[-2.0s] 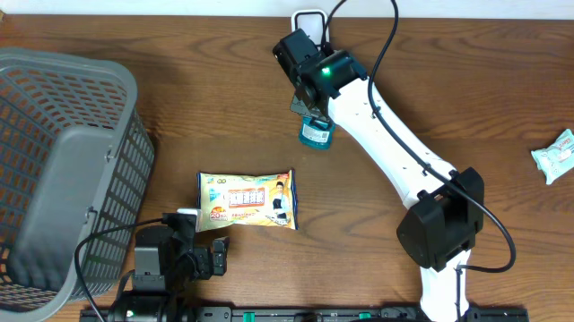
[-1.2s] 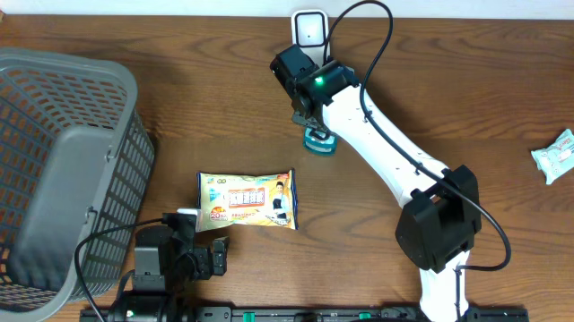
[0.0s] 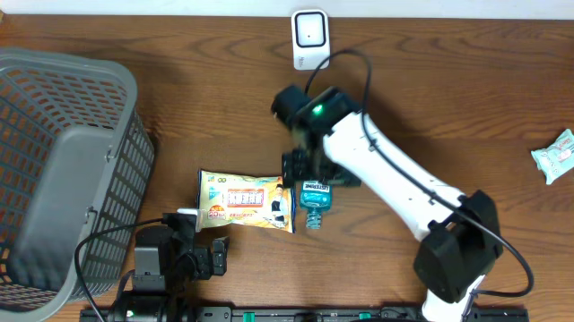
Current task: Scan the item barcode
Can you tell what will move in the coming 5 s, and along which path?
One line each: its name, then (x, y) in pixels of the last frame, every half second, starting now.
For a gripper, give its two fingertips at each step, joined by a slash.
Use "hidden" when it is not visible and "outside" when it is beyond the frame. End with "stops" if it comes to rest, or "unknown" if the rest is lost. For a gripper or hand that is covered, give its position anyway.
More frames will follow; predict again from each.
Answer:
teal mouthwash bottle: (316, 186) (316, 186) (316, 186) (316, 186) (316, 185) (320, 185) (335, 186) (328, 192) (348, 209) (359, 210) (370, 212)
robot's right gripper: (296, 183)/(343, 182) (281, 213)/(328, 212) (290, 210)/(339, 213) (290, 214)/(329, 215) (300, 217)/(326, 215) (312, 216)/(321, 215) (332, 209)/(342, 210) (332, 201)/(342, 204) (353, 207)/(363, 211) (358, 209)/(368, 213) (377, 205)/(388, 209)

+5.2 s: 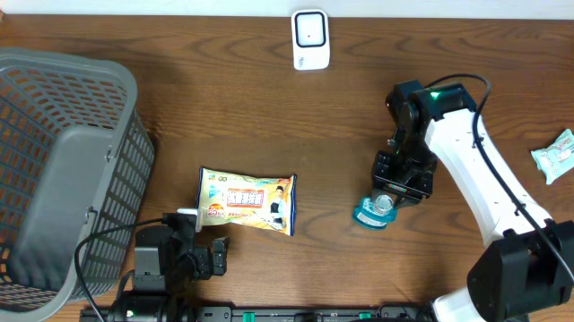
robot's right gripper: (374, 201)/(392, 207) (376, 191)/(402, 199) (375, 144)/(428, 147) (402, 200)/(457, 195) (390, 222)/(440, 219) (376, 185)/(424, 181) (338, 167)/(379, 156) (345, 192)/(379, 172) (348, 204)/(384, 177) (354, 217)/(390, 191) (358, 220)/(393, 192)

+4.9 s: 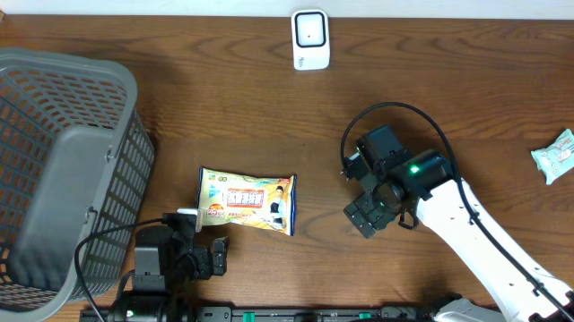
teal mouthwash bottle: hidden (375, 212) (367, 210) (327, 206) (303, 220) (326, 212) (349, 191) (366, 133) (358, 88) (348, 59) (338, 30)
robot's right gripper: (357, 221)/(393, 193) (368, 218)/(386, 203) (368, 217)/(378, 208) (328, 207)/(336, 198) (312, 215)/(317, 210) (339, 205)/(344, 206) (362, 180)/(373, 180) (366, 128)/(380, 128) (347, 70)/(360, 67) outside (323, 11)/(327, 5)

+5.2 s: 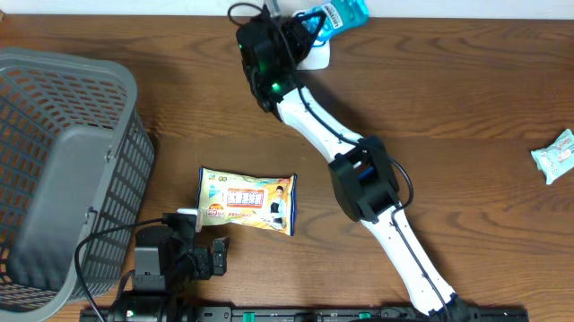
teal mouthwash bottle: (334, 18) (325, 23) (327, 20) (428, 43) hidden (547, 122) (561, 136) (564, 140) stops
yellow wipes pack: (247, 200) (247, 200) (247, 200) (247, 200) (247, 200) (247, 200) (247, 200) (247, 200) (247, 200) (246, 200) (268, 194)
small pale teal packet: (556, 157) (556, 157) (556, 157) (556, 157) (556, 157) (556, 157) (564, 168) stops
robot's right gripper: (319, 23)/(323, 17) (305, 29)/(310, 23) (315, 19)/(320, 14) (418, 34)/(429, 28) (524, 93)/(537, 95) (547, 118)/outside (536, 42)/outside (354, 87)/(394, 97) (260, 183)/(280, 152) (249, 209)/(260, 173) (266, 187)/(266, 187)

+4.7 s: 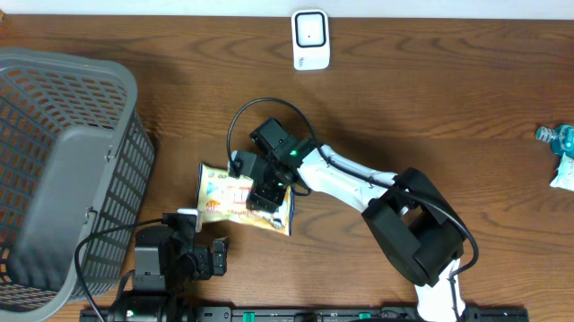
yellow wipes pack: (245, 199) (283, 191) (282, 198) (281, 206) (281, 212) (281, 213) (285, 221) (299, 223) (299, 202) (349, 214) (351, 212)
robot's right gripper: (250, 204)/(258, 182) (294, 190)/(297, 189) (305, 185)/(309, 187) (282, 207)/(308, 200) (273, 215)/(303, 194) (275, 214)/(301, 201) (293, 228)/(293, 228) (304, 220)/(304, 220) (303, 205)/(303, 205) (352, 193)/(362, 193) (326, 177)/(364, 173)

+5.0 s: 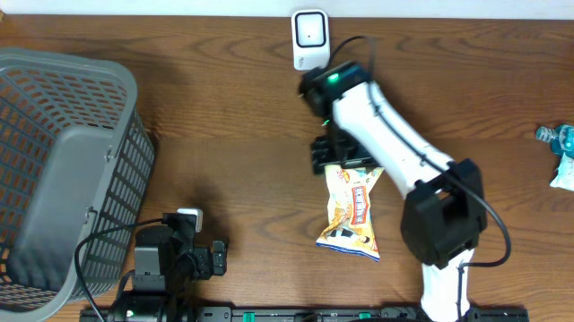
yellow wipes pack: (351, 212) (368, 218) (382, 224) (385, 225) (387, 226) (360, 203) (327, 179) (337, 197) (338, 202) stops
robot's right gripper: (326, 177)/(364, 173) (328, 212)/(357, 210) (337, 212)/(337, 212) (355, 227)/(355, 227) (389, 209)/(389, 209) (377, 219)/(377, 219) (335, 202)/(335, 202) (345, 175)/(345, 175) (342, 197)/(342, 197) (299, 199)/(339, 183) (315, 219)/(342, 202)

